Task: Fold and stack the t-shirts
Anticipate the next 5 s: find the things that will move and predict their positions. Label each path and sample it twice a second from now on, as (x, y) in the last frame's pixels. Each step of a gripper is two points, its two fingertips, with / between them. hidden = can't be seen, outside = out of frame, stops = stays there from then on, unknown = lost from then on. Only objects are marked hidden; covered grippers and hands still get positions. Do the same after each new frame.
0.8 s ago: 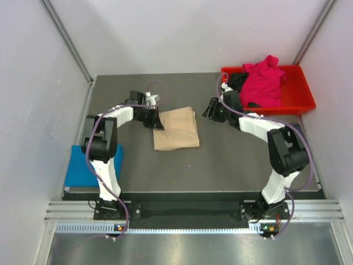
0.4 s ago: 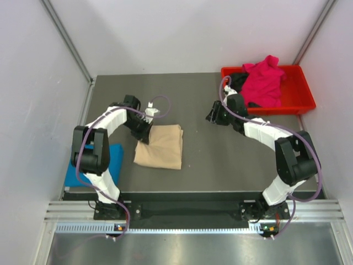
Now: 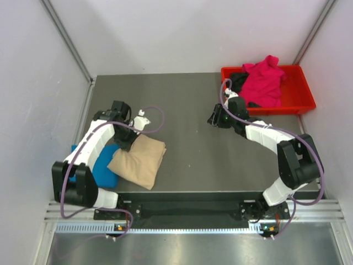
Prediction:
folded tan t-shirt: (138, 160) (118, 165) (103, 167) (98, 167) (96, 167) stops
robot's left gripper: (128, 150)/(129, 150) (106, 155)/(107, 155) (93, 154)/(93, 154) (83, 157)/(83, 157) (78, 161)/(80, 162) (73, 154)/(75, 155) (78, 155)/(78, 155) (72, 147)/(72, 147) (98, 134)/(103, 136) (115, 148)/(117, 150) (118, 130)/(134, 138)
robot's right gripper: (209, 121)/(215, 122) (209, 120)/(216, 120) (210, 120)/(217, 120) (210, 120)/(217, 120) (211, 121)/(218, 121) (211, 121)/(218, 121) (211, 123)/(218, 123) (212, 123)/(219, 123) (213, 123)/(220, 123) (216, 124)/(223, 123) (223, 122)/(232, 123)

